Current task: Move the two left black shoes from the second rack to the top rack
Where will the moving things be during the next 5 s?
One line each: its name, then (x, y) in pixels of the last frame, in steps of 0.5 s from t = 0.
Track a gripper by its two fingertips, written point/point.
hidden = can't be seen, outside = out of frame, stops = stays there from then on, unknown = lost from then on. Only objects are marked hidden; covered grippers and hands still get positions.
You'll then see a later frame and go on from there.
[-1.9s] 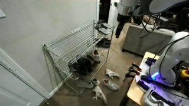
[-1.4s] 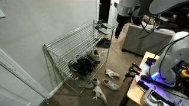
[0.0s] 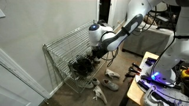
gripper: (100, 56)/(94, 61) (99, 56)/(93, 61) (97, 61)/(91, 66) (95, 64)/(89, 69) (94, 65)/(88, 70) (93, 65)/(87, 69) (92, 65)/(85, 69) (91, 65)/(85, 68) (88, 64)/(81, 68) (90, 63)/(83, 66) (90, 64)/(83, 67)

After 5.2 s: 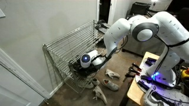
black sneaker with white swoosh: (78, 67) (78, 67) (79, 67) (80, 67) (80, 67) (90, 67) (97, 68) (101, 64) (97, 56) (93, 48) (91, 46)
black sneaker: (85, 64) (85, 64) (86, 63) (88, 62) (89, 61) (98, 62) (106, 63) (111, 59) (107, 50) (103, 42) (100, 39)
gripper: (89, 66)/(82, 69) (87, 67)/(83, 70) (85, 68)/(84, 69) (84, 69)/(83, 70) (89, 69)/(87, 69) (99, 71)/(97, 72) (106, 73)/(105, 73) (113, 68)/(111, 69) (111, 61)/(109, 61) (104, 49)/(102, 50) (102, 46)/(100, 47)

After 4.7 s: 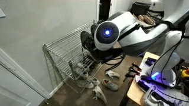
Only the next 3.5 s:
black sneaker with white swoosh: (91, 46) (90, 45) (87, 43) (78, 46) (71, 48) stops
black sneaker: (101, 39) (100, 39) (96, 37) (86, 40) (79, 42) (78, 43) stops
gripper: (102, 47)/(100, 48) (102, 46)/(100, 47) (97, 43)/(95, 44) (88, 40)/(86, 41) (80, 47)/(78, 48) (79, 45)/(77, 46) (78, 42)/(75, 44) (78, 38)/(71, 42)

